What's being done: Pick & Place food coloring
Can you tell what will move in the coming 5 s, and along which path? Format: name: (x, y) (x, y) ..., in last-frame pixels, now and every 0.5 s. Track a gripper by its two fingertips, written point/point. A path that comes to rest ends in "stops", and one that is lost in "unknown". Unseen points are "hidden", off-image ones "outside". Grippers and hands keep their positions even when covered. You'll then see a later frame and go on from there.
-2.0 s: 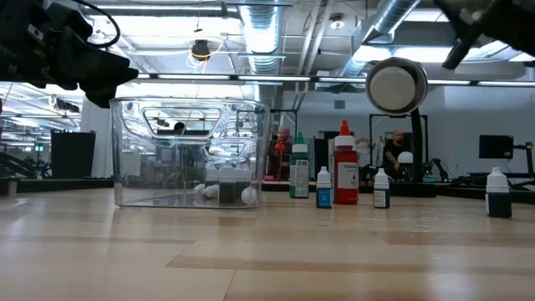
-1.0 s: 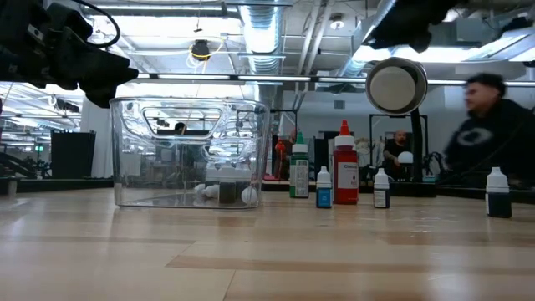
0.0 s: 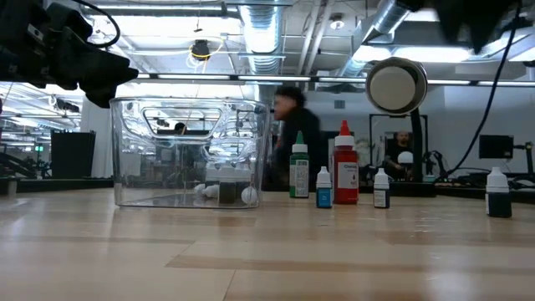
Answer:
large black food coloring bottle: hidden hidden hidden hidden hidden hidden hidden hidden (255, 1) (253, 25) (252, 49)
robot's right gripper: (453, 46)/(475, 55) outside outside outside outside outside outside (357, 41)/(369, 59) outside (283, 4)/(286, 17) (273, 32)/(274, 38)

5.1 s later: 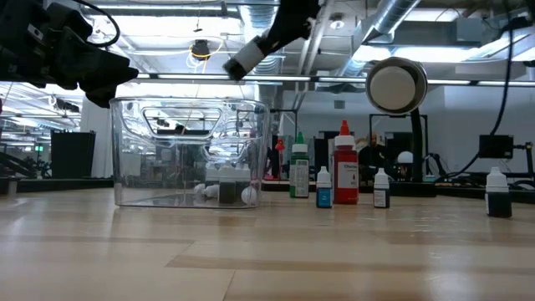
clear plastic bin: (191, 153) (191, 153) (191, 153) (202, 154) (209, 154) stops
large black food coloring bottle: (252, 54) (262, 110) (260, 118) (267, 121) (270, 127) (267, 136) (264, 146) (261, 152) (260, 155) (258, 159) (255, 162)
robot's right gripper: (270, 43)/(271, 48) (278, 92)/(277, 95) (276, 101)/(275, 103) (288, 100)/(286, 102) (291, 100)/(288, 103) (287, 111)/(285, 113) (286, 131)/(284, 132) (291, 133)/(290, 134) (274, 135)/(274, 135) (279, 149)/(277, 149) (276, 149)/(274, 149)

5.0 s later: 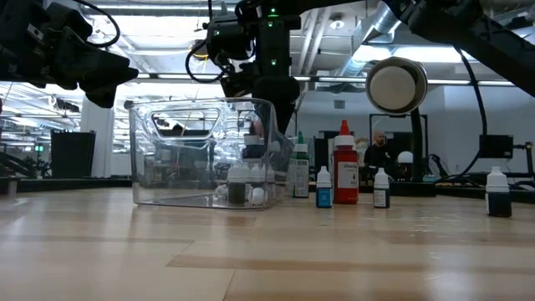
robot's right gripper: (276, 149)/(274, 149) (279, 135)/(277, 136) (275, 46)/(278, 57) (309, 60)/(310, 61) (398, 56)/(402, 60) outside outside outside outside outside (513, 84)/(529, 93)

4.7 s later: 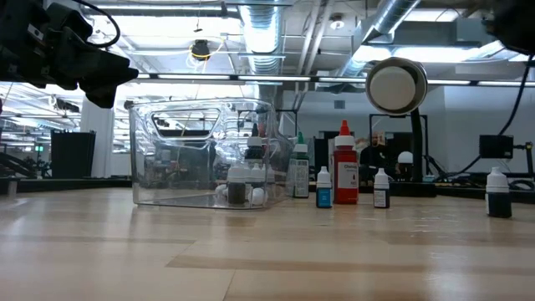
large orange food coloring bottle: hidden (452, 76) (333, 41) (301, 15) (286, 13) (270, 19) (261, 42) (260, 80) (274, 93) (272, 113) (269, 132)
robot's right gripper: outside (433, 77)/(445, 89) (323, 31)/(328, 45) (299, 10)/(301, 21) (295, 20)/(296, 29) (270, 19)/(270, 27) (261, 35)/(259, 42) (264, 78)/(262, 86) (280, 92)/(278, 99) (272, 129)/(269, 132) (272, 139)/(269, 141)

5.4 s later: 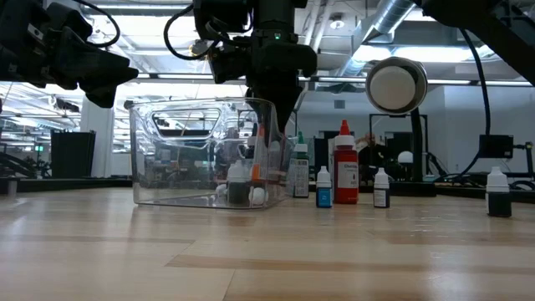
large orange food coloring bottle: (267, 148) (261, 152) (254, 156) (261, 156) stops
small dark bottle with white cap: (237, 183) (238, 183) (239, 183) (247, 183) stops
robot's right gripper: (274, 144)/(270, 145) (276, 143)/(268, 146) (279, 143)/(272, 146) (270, 96)/(268, 102) (293, 60)/(293, 61) (306, 37)/(306, 40) (338, 55)/(338, 60) (390, 96)/(400, 103) (395, 113)/(410, 122) (369, 107)/(379, 117) (386, 106)/(387, 115)

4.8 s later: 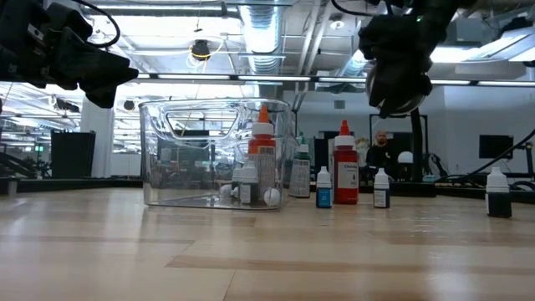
small dark bottle with white cap: (498, 194) (498, 194) (498, 194) (498, 194) (498, 194) (475, 182) (395, 142) (373, 118) (433, 154) (451, 182) (431, 186)
robot's right gripper: (372, 105)/(379, 116) (419, 112)/(423, 123) (457, 133)/(473, 145) (479, 179)/(486, 184) (495, 203)/(497, 204) (473, 195)/(474, 195) (394, 154)/(394, 157) (351, 110)/(351, 114) (433, 151)/(433, 154) (418, 191)/(421, 191) (403, 198)/(408, 199)

